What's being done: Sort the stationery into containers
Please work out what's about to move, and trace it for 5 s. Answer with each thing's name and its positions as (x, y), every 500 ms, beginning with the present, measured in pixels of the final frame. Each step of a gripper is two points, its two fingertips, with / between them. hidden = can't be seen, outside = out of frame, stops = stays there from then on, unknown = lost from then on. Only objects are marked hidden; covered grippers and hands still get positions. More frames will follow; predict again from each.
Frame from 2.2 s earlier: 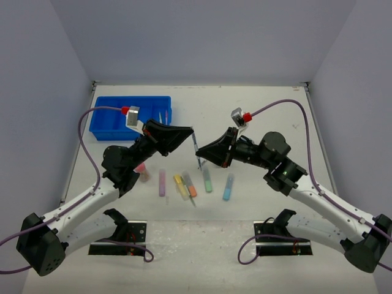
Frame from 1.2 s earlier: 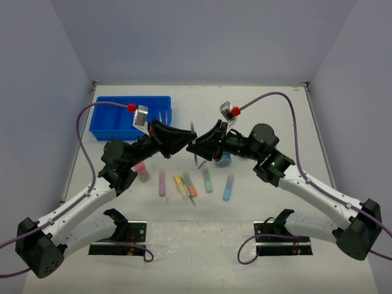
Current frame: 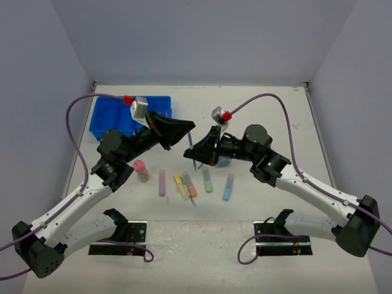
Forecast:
blue pen: (192, 147) (192, 147) (185, 140) (187, 138) (183, 110) (166, 102) (160, 107) (167, 118) stops
robot's left gripper: (194, 123)/(194, 124) (193, 124)/(193, 124) (182, 116)/(182, 117) (194, 124)/(195, 125) (186, 94)/(187, 94) (166, 84)/(167, 84) (160, 91)/(163, 91) (152, 97)/(170, 97) (130, 115)/(150, 107) (128, 139)/(150, 137) (127, 144)/(150, 143)
robot's right gripper: (185, 153)/(185, 152) (185, 151)/(185, 150) (179, 143)/(179, 143) (180, 142)/(180, 141) (184, 146)/(198, 135) (208, 143)/(228, 137) (207, 145)/(226, 139) (204, 146)/(223, 140) (191, 163)/(201, 160) (186, 185)/(191, 183) (186, 189)/(190, 187)

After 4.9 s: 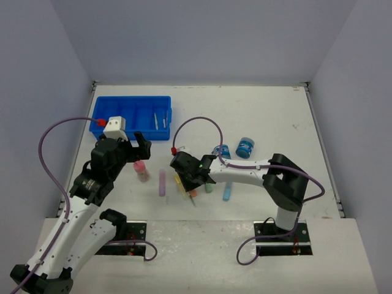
green pen: (188, 192) (189, 188) (189, 184) (190, 180) (210, 163) (230, 161) stops
robot's left gripper: (127, 143)/(150, 142) (128, 144)/(150, 143) (128, 144)/(150, 143) (126, 150)/(149, 146) (148, 164)/(169, 162) (168, 199)/(178, 199) (163, 201)/(171, 199) (161, 197)/(169, 194) (163, 199)/(167, 198) (165, 200)/(166, 200) (178, 205)/(179, 205)
robot's right gripper: (186, 188)/(191, 185) (186, 189)/(189, 187) (187, 190)/(189, 189) (188, 179)/(189, 179) (217, 158)/(218, 158) (230, 158)/(231, 158) stops

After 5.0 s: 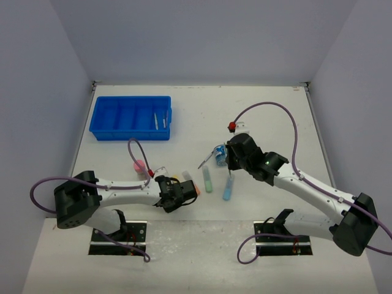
green pen: (228, 162) (228, 162) (228, 161) (236, 158) (243, 155) (248, 153) (250, 153) stops
robot's left gripper: (174, 205)/(175, 205) (189, 203)/(189, 203) (184, 205)/(189, 200) (184, 201)/(198, 191) (187, 178)/(208, 186) (188, 191)/(190, 213) (187, 187)/(185, 198) (188, 195)/(186, 203) (189, 199)/(186, 207) (188, 202)/(185, 209) (187, 207)/(185, 211)
robot's right gripper: (227, 159)/(229, 159) (227, 159)/(228, 159) (227, 159)/(228, 159) (227, 159)/(228, 159) (231, 157)/(232, 157) (249, 149)/(251, 149) stops

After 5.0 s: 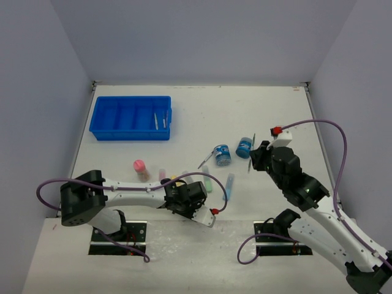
green pen: (252, 153) (252, 153) (255, 153) (238, 155) (210, 170) (204, 171) (202, 169) (201, 168) stops
clear pen cap: hidden hidden hidden (192, 134) (197, 139) (197, 141) (196, 141) stops
robot's left gripper: (187, 206)/(185, 211) (189, 211)/(189, 211) (199, 192)/(199, 192) (194, 141)/(195, 142) (195, 137)/(195, 137) (193, 139)/(193, 139) (193, 140)/(193, 141) (194, 140)/(194, 140) (194, 141)/(194, 141) (192, 138)/(193, 138) (192, 137)/(193, 137)
robot's right gripper: (251, 151)/(253, 151) (253, 151)/(254, 151) (254, 151)/(256, 151) (246, 152)/(247, 151) (208, 170)/(209, 169) (200, 172)/(200, 171) (199, 169)/(200, 169) stops

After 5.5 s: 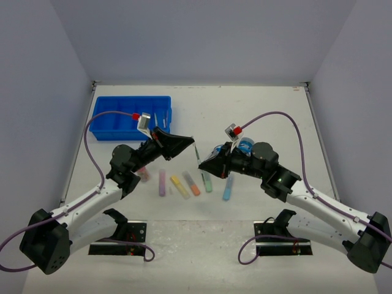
green pen: (200, 165) (199, 163) (198, 161) (196, 155) (194, 153) (193, 153) (192, 154) (191, 157) (188, 155) (186, 151) (187, 147)
clear pen cap: (194, 141) (193, 141) (192, 141) (191, 137) (192, 136) (191, 136) (190, 137) (188, 139) (185, 137) (181, 134) (178, 132)
robot's left gripper: (193, 139)/(193, 139) (193, 138)/(193, 138) (193, 141)/(193, 141) (193, 143)/(193, 144) (195, 144)/(195, 145) (194, 144)/(195, 145) (192, 141)/(193, 147) (190, 135)/(193, 139) (192, 136)/(192, 136) (185, 130)/(186, 130) (188, 126)/(188, 126)
robot's right gripper: (199, 165)/(200, 164) (199, 163)/(200, 162) (197, 159)/(198, 159) (196, 154)/(196, 153) (193, 154)/(194, 153) (190, 156)/(192, 153) (185, 158)/(186, 157) (186, 162)/(186, 161) (185, 161)/(185, 160) (181, 152)/(181, 151) (181, 145)/(182, 143)

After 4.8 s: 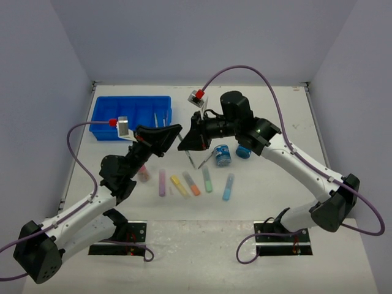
green pen: (186, 148) (189, 146) (173, 121) (164, 107) (164, 111) (165, 115) stops
purple pen: (207, 159) (207, 159) (207, 159) (207, 159) (207, 159) (207, 159) (207, 159) (207, 159) (207, 158) (204, 152) (197, 134)
clear pen cap: (178, 132) hidden hidden hidden hidden (165, 105) stops
robot's left gripper: (182, 128)/(182, 128) (191, 124)/(191, 124) (168, 79)/(169, 79) (166, 83)/(167, 83) (158, 91)/(167, 92) (129, 98)/(151, 91) (120, 140)/(141, 132) (122, 148)/(143, 141) (122, 148)/(144, 142) (122, 147)/(144, 141) (137, 150)/(158, 147)
robot's right gripper: (179, 145)/(179, 144) (181, 150)/(188, 137) (222, 136)/(243, 132) (228, 138)/(250, 136) (226, 139)/(248, 137) (204, 142)/(222, 142) (200, 149)/(208, 152) (203, 154)/(208, 156) (207, 158)/(211, 159) (207, 157)/(207, 157) (200, 129)/(201, 129)

